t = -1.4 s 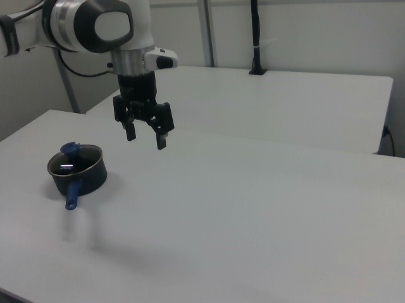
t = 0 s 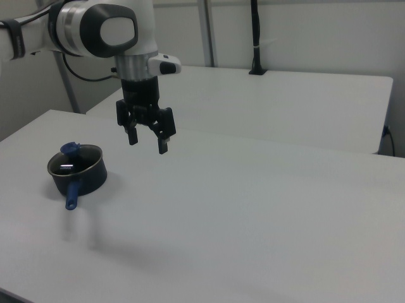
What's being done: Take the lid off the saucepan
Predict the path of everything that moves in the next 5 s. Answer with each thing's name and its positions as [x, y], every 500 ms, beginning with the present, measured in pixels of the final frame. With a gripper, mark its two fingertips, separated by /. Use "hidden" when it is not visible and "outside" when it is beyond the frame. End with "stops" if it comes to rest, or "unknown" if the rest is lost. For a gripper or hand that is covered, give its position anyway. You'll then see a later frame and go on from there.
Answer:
glass lid with blue knob: [75, 159] [75, 159] [75, 159] [75, 159] [75, 159] [75, 159] [75, 159] [74, 159] [74, 158] [73, 152] [74, 146]
robot gripper: [134, 144]/[163, 153] [130, 145]/[160, 153] [114, 141]/[142, 148] [88, 134]/[113, 139] [73, 137]/[97, 142] [58, 141]/[81, 145] [61, 148]/[82, 153] [62, 150]/[81, 154] [62, 150]/[78, 153] [61, 144]/[77, 147] [63, 137]/[79, 140]

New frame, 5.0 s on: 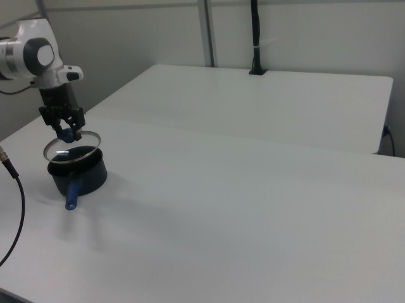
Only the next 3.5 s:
glass lid with blue knob: [72, 146] [108, 144] [143, 149] [172, 169] [180, 189] [182, 199] stops
robot gripper: [61, 137]/[77, 140] [96, 134]/[114, 137] [131, 139]/[150, 143] [161, 159]/[180, 163] [168, 179]/[187, 183] [170, 188]/[190, 192] [168, 186]/[191, 190] [166, 185]/[192, 189]

